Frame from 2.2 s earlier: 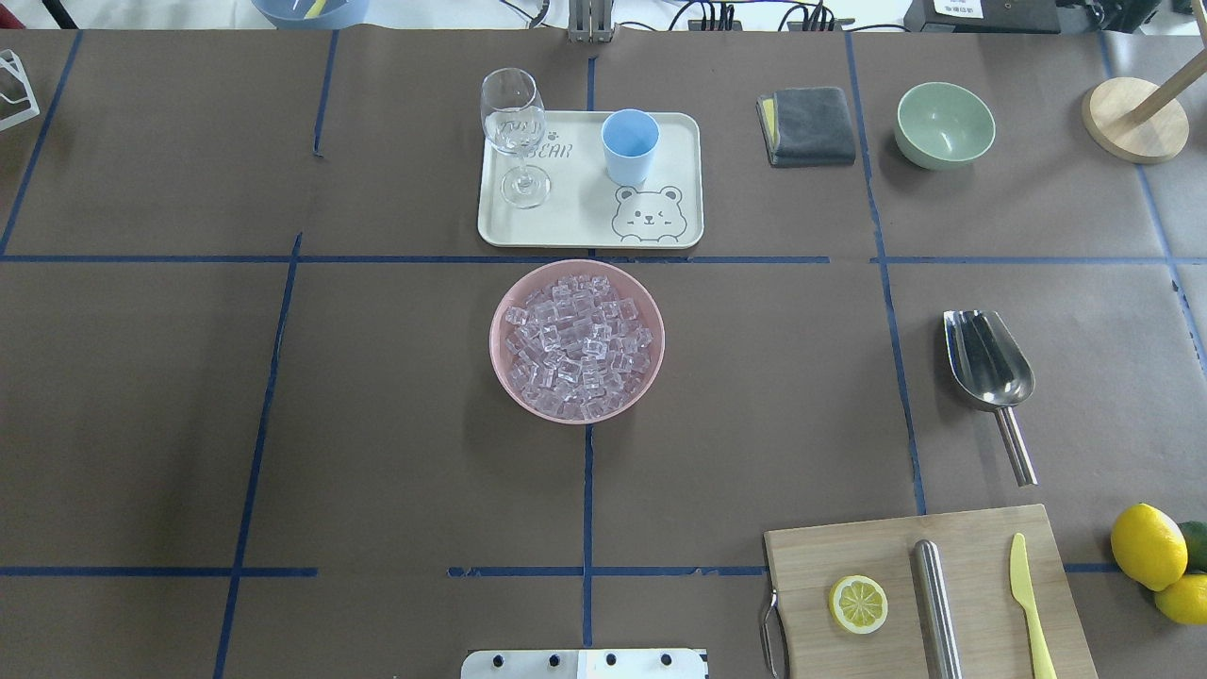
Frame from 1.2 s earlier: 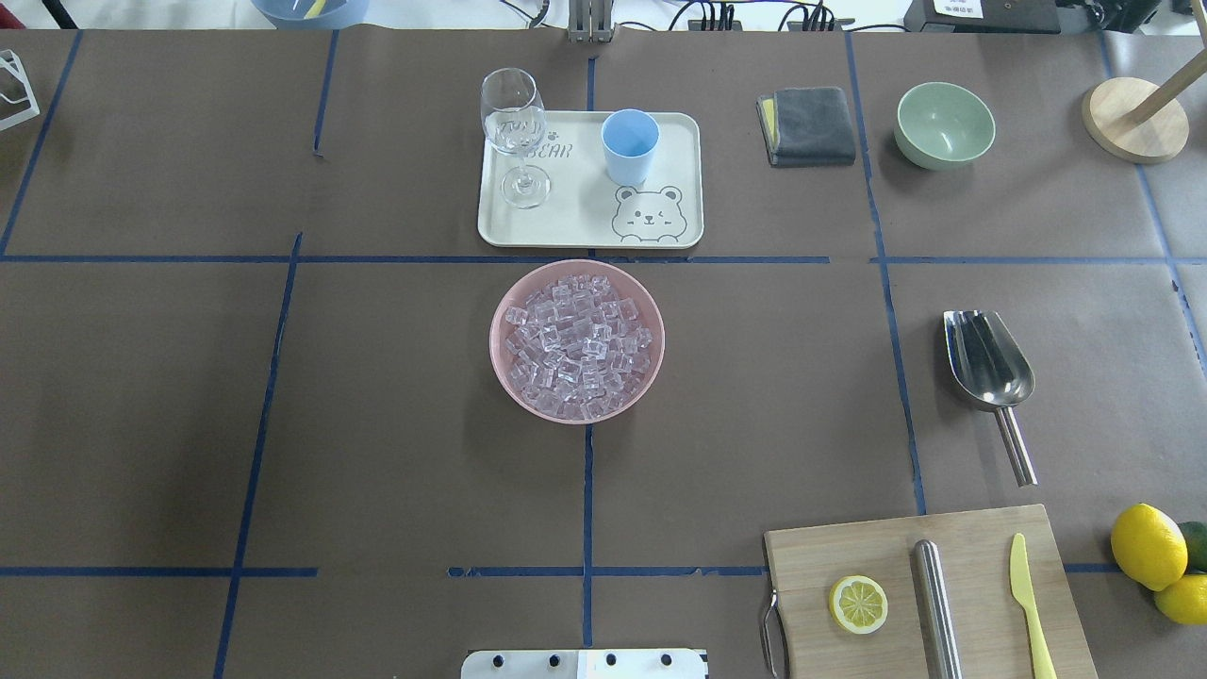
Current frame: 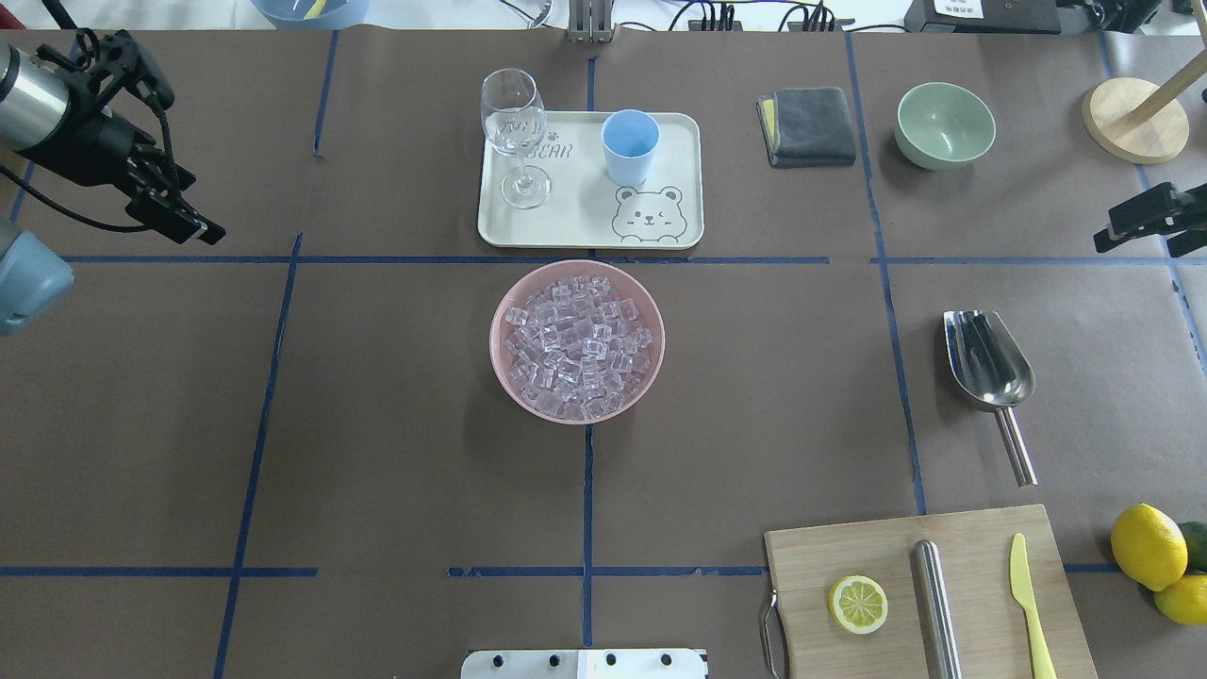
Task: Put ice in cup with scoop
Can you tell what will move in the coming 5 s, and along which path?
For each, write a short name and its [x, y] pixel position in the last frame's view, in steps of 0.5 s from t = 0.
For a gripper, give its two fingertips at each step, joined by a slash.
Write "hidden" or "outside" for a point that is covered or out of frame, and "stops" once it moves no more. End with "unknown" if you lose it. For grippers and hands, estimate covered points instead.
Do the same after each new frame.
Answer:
metal ice scoop: [992, 377] [992, 377] [992, 377] [992, 377] [992, 377] [995, 377] [998, 377] [1000, 369] [1007, 311] [1009, 237] [995, 179]
robot's left gripper: [182, 189]/[210, 237] [283, 212]/[291, 273] [384, 267]/[379, 330] [390, 278]/[383, 340] [398, 284]/[381, 350] [400, 288]/[382, 353] [398, 289]/[380, 354] [399, 290]/[381, 355] [402, 288]/[384, 353] stops
robot's right gripper: [1098, 246]/[1166, 250] [1026, 297]/[1098, 303] [999, 359]/[1069, 369] [968, 399]/[1038, 407] [962, 423]/[1033, 430] [966, 443]/[1031, 447] [976, 450]/[1017, 452] [992, 451]/[1008, 451] [1006, 396]/[1022, 395] [1034, 315]/[1048, 308] [1020, 266]/[1035, 258]

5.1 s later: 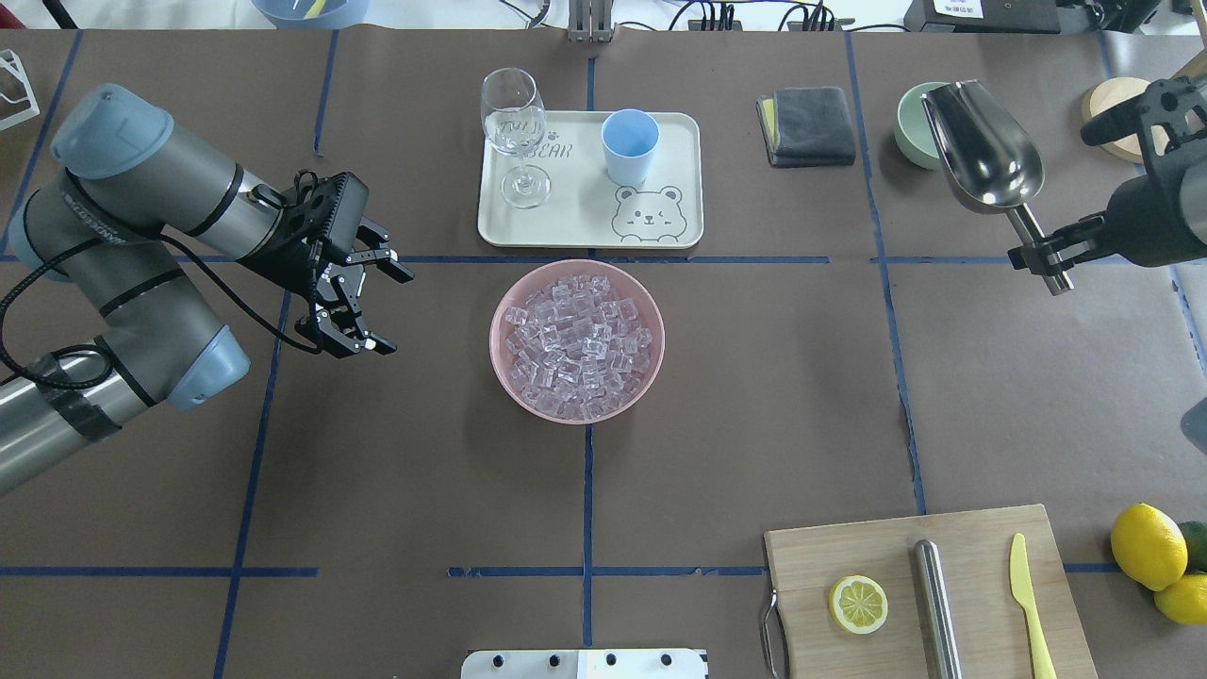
metal ice scoop: [992, 166] [938, 180] [884, 195] [836, 213] [806, 243] [787, 253] [766, 273] hidden hidden [687, 321] [683, 333]
robot's left gripper: [406, 285]/[390, 350] [407, 286]/[390, 351] [406, 287]/[390, 352] [413, 292]/[396, 357] [435, 295]/[428, 359] [465, 332]/[465, 395] [485, 345]/[486, 408] stops
robot's right gripper: [1012, 259]/[1027, 252] [968, 230]/[984, 223] [930, 265]/[944, 253] [915, 260]/[924, 243] [893, 283]/[899, 265] [881, 278]/[886, 259] [854, 288]/[855, 268] [823, 291]/[821, 271] [769, 292]/[766, 273] [757, 298]/[755, 280] [752, 306]/[749, 288]

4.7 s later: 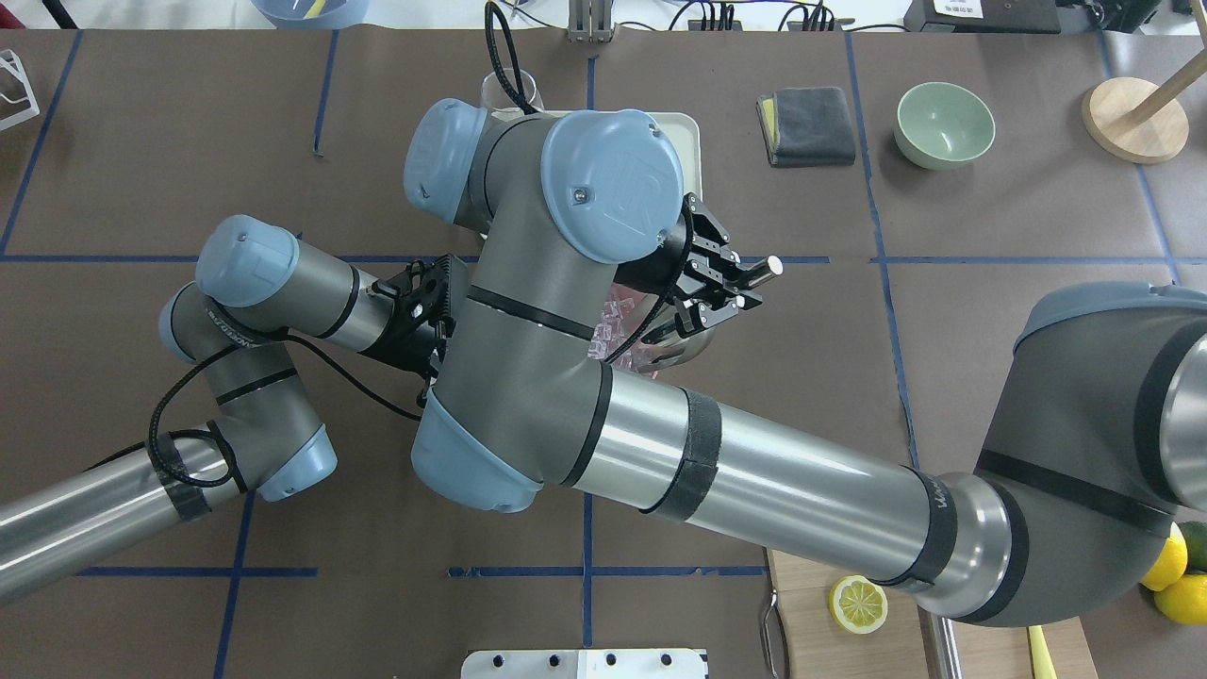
metal ice scoop: [685, 328] [681, 337] [667, 349] [657, 353] [650, 347] [645, 347] [641, 344] [629, 334] [629, 316] [642, 275] [662, 223]
pink bowl of ice: [577, 341] [577, 341] [579, 339] [584, 332] [591, 330] [598, 326] [603, 323] [597, 321] [588, 325] stops
small portion of clear ice cubes: [596, 351] [596, 351] [596, 351] hidden hidden [588, 353] [590, 347] [597, 342] [605, 327] [619, 283] [640, 227]
robot's left gripper: [492, 343]/[493, 406] [493, 344]/[493, 407] [490, 345]/[491, 408] [489, 346]/[490, 408] [488, 345]/[489, 407] [487, 345]/[488, 407] [486, 340]/[487, 402] [485, 338]/[486, 401] [482, 334]/[484, 396] [469, 319]/[472, 381] [429, 278]/[439, 337]
robot's right gripper: [754, 302]/[751, 284] [751, 310]/[748, 292] [737, 326]/[734, 309] [730, 332]/[727, 316] [734, 338]/[730, 322] [729, 339]/[726, 323] [726, 343]/[724, 327] [714, 342]/[712, 326] [712, 335]/[710, 319] [720, 306]/[719, 290] [747, 258]/[747, 242]

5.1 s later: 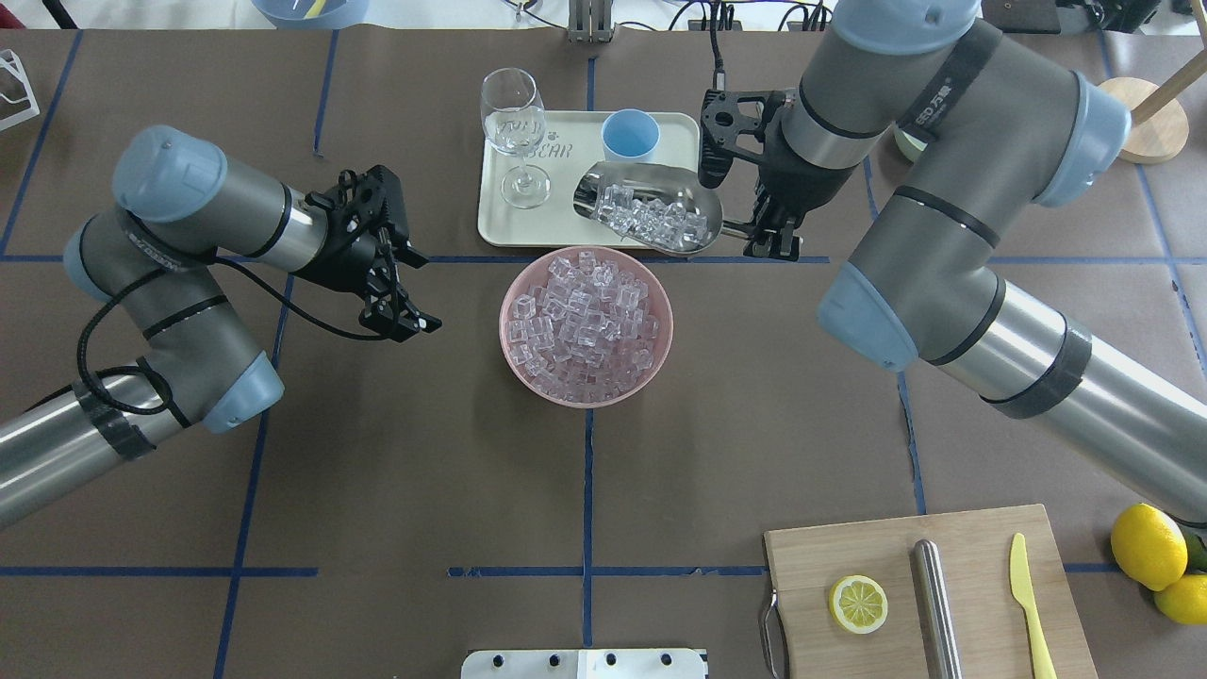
metal ice scoop: [666, 211] [728, 140] [749, 109] [752, 105] hidden hidden hidden hidden hidden hidden hidden
small portion of clear ice cubes: [645, 215] [707, 143] [728, 107] [728, 100] hidden hidden hidden hidden hidden hidden hidden
robot's left gripper: [416, 262]/[428, 320] [309, 172]/[336, 225] [131, 100]/[179, 145] [2, 70]/[65, 111] outside/[1, 108] outside outside stops
robot's right gripper: [754, 248]/[754, 232] [806, 200]/[810, 185] [815, 180]/[822, 167] [821, 169]/[830, 157] [796, 175]/[806, 163] [790, 189]/[800, 177] [785, 195]/[795, 182] [783, 186]/[793, 173] [784, 178]/[794, 165] [777, 165]/[787, 152] [778, 161]/[789, 147]

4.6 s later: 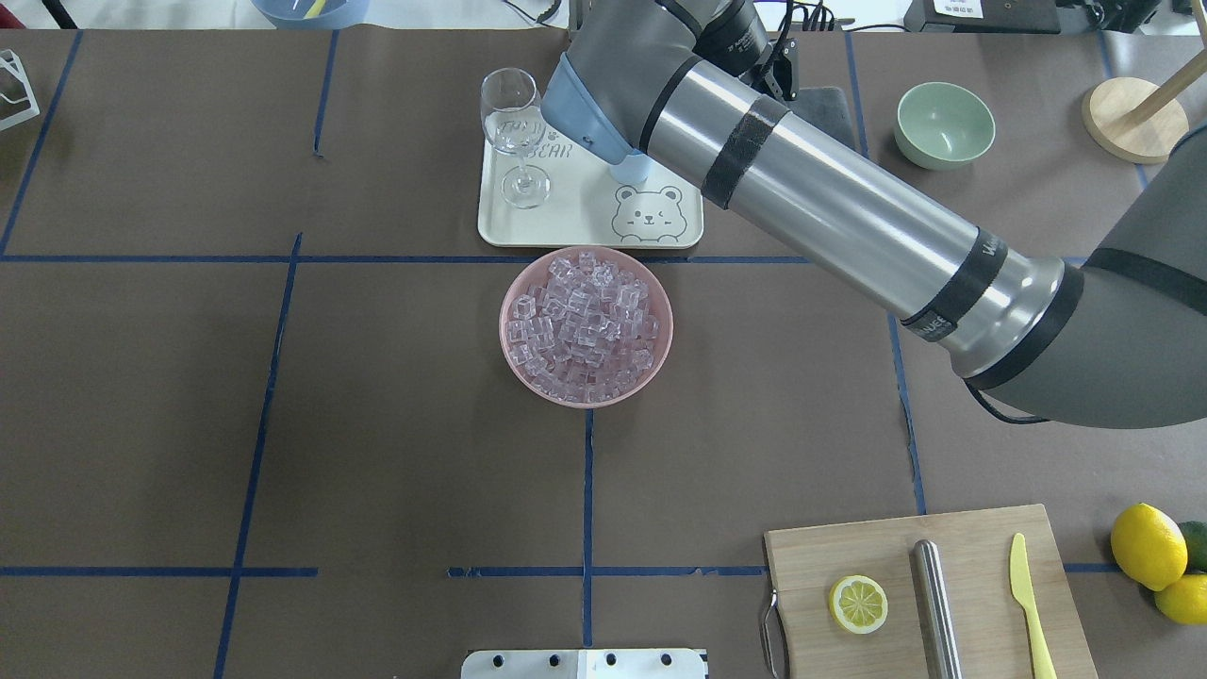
metal ice scoop: hidden hidden hidden hidden [910, 144] [997, 184] [1050, 233] [1028, 285] [1025, 322] [1027, 341] [1027, 352]
robot's right gripper: [777, 164]/[787, 151] [778, 161]/[789, 147] [793, 166]/[803, 152] [866, 187]/[877, 174] [962, 221]/[978, 212] [1029, 275]/[1047, 268] [1075, 321]/[1091, 317] [1022, 371]/[1039, 371] [1012, 409]/[1029, 409] [1030, 431]/[1047, 431] [1016, 438]/[1066, 439]

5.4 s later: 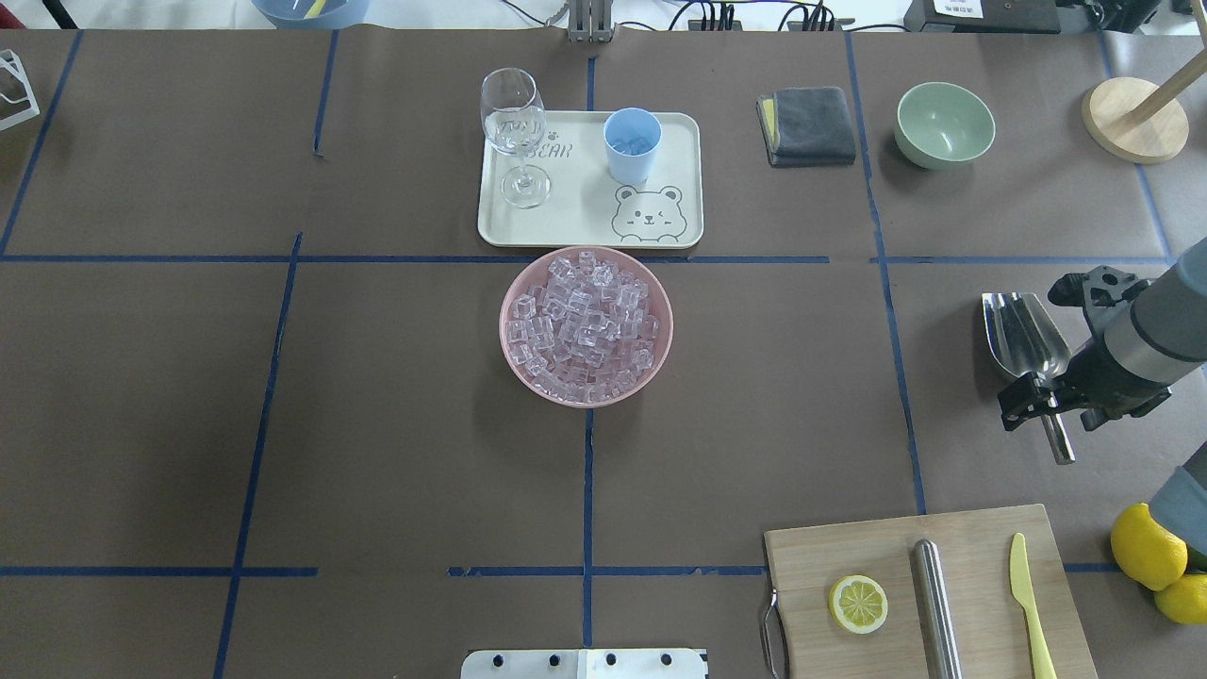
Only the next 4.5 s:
robot's right gripper: [1008, 412]/[1082, 412] [1118, 324]/[1190, 313] outside outside outside outside outside outside outside outside

